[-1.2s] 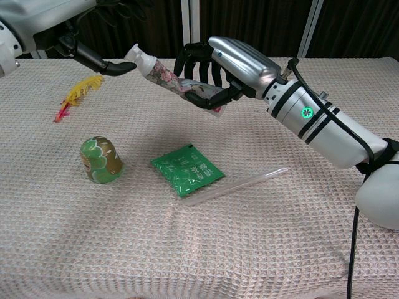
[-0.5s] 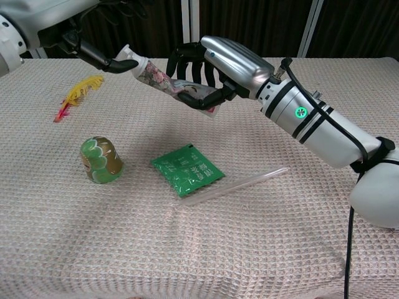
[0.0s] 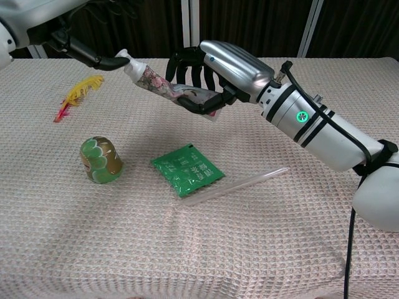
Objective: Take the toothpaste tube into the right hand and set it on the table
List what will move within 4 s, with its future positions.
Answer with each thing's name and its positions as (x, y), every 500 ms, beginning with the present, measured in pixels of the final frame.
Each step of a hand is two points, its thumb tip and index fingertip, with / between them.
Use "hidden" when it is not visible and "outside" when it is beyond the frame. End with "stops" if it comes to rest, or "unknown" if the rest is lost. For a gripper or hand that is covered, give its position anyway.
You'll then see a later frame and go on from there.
floral toothpaste tube: (171, 89) (171, 92) (173, 93) (171, 93) (167, 100) (183, 98) (203, 103) (224, 113) (226, 115)
left robot hand: (127, 61)/(143, 1) (121, 56)/(137, 0) (127, 55)/(138, 9) (136, 59)/(148, 13) (138, 61)/(149, 16) (115, 49)/(125, 5) (84, 44)/(91, 0) (52, 45)/(56, 0) outside
right robot hand: (179, 100)/(168, 80) (180, 102)/(169, 82) (181, 103)/(170, 84) (180, 103)/(169, 85) (176, 109)/(164, 90) (192, 105)/(180, 89) (212, 106)/(198, 90) (233, 111)/(214, 95) (300, 75)/(276, 39)

